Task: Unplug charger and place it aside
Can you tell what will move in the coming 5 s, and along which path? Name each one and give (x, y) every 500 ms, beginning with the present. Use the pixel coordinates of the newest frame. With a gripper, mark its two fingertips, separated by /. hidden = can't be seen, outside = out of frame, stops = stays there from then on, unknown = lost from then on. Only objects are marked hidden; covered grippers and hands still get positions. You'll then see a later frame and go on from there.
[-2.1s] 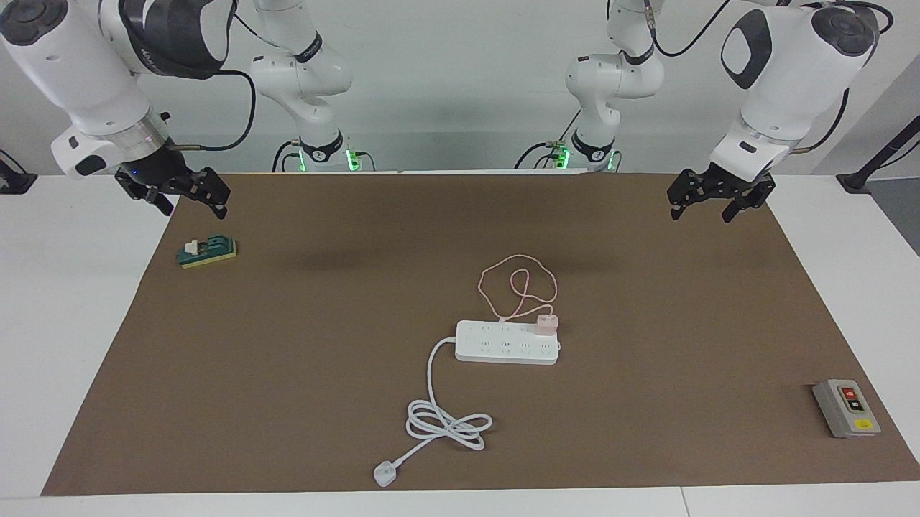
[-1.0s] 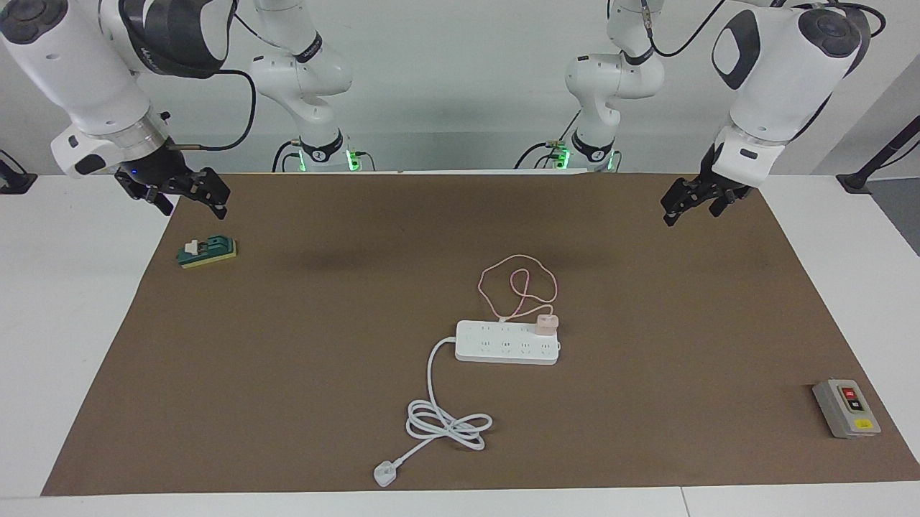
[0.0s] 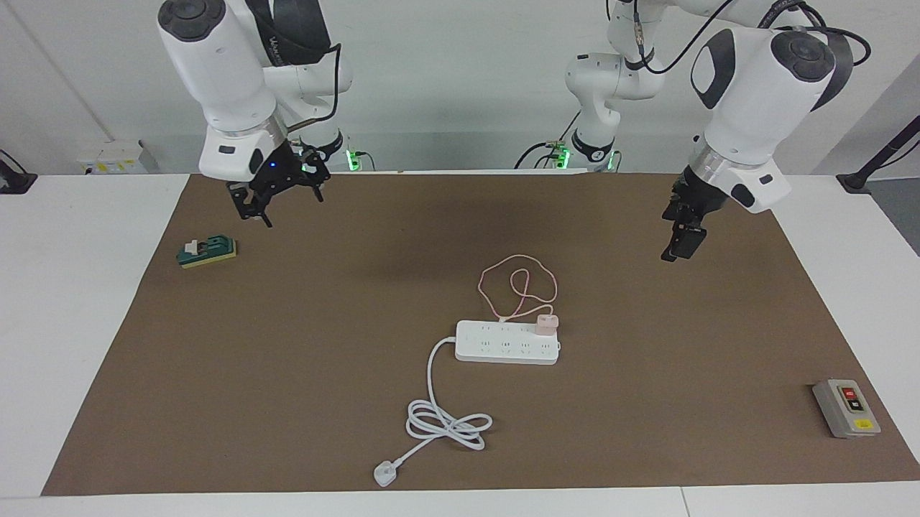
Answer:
robot's left gripper: (669, 258)/(668, 220) (634, 269)/(629, 230) (593, 286)/(586, 246) (571, 319)/(565, 278) (563, 345)/(556, 305) (557, 347)/(551, 308) (541, 335)/(538, 298) (549, 332)/(545, 295) (548, 334)/(544, 297) (549, 337)/(545, 301) (548, 335)/(545, 306)
robot's right gripper: (285, 224)/(329, 198) (364, 262)/(384, 222) (426, 291)/(433, 253) (438, 321)/(444, 285) (458, 332)/(456, 297) (456, 347)/(454, 312) (473, 352)/(470, 316) (474, 355)/(472, 320) stops

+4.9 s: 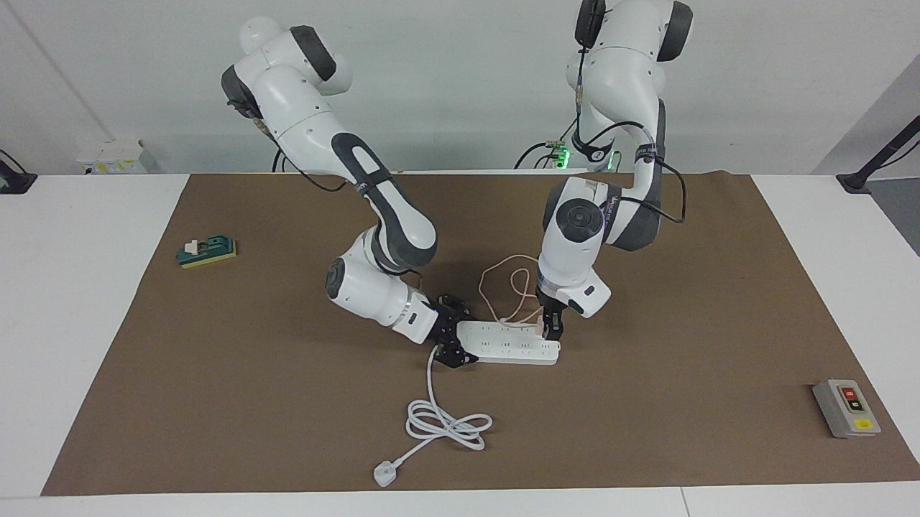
pink charger with cable: (546, 325) (546, 325) (546, 323) (555, 314) (565, 303) (615, 280) (646, 253) (667, 225) (658, 242) (650, 258) (650, 267)
robot's left gripper: (548, 336)/(545, 305) (547, 333)/(545, 321) (547, 332)/(546, 320) (562, 310)/(561, 296) (567, 309)/(569, 296) (618, 281)/(629, 272) (643, 245)/(655, 240) (660, 224)/(672, 223) (647, 241)/(658, 243) (644, 259)/(653, 263) (647, 264)/(656, 268)
robot's right gripper: (474, 358)/(474, 324) (475, 358)/(474, 324) (474, 358)/(474, 324) (474, 358)/(474, 324) (476, 359)/(476, 322) (483, 346)/(481, 309) (414, 328)/(418, 285) (297, 247)/(325, 207) (242, 213)/(291, 194) (230, 206)/(280, 199) (214, 210)/(264, 208)

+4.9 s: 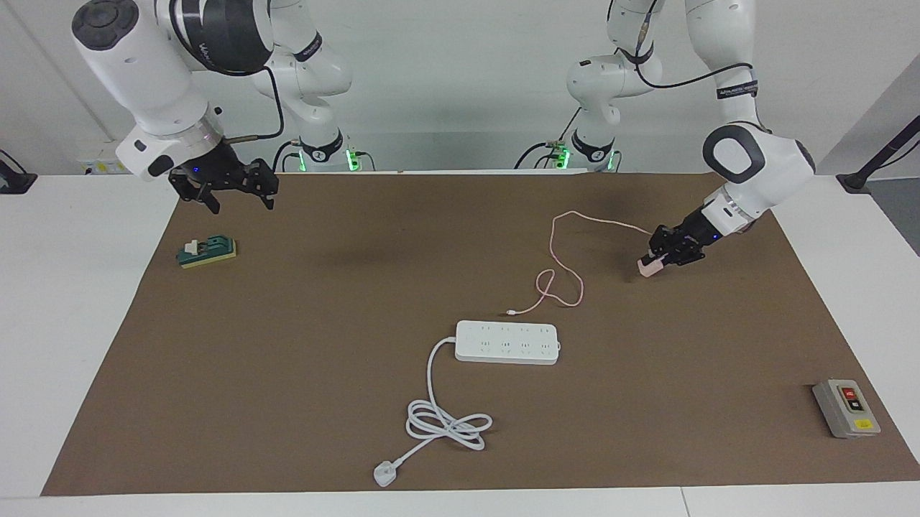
robot's left gripper: (646, 264)/(655, 268) (643, 259)/(658, 268) (657, 252)/(682, 268) (687, 236)/(720, 242) (718, 227)/(757, 218) (736, 203)/(780, 195) (731, 200)/(774, 194) stops
robot's right gripper: (214, 210)/(264, 208) (212, 199)/(261, 201) (167, 200)/(216, 201) stops

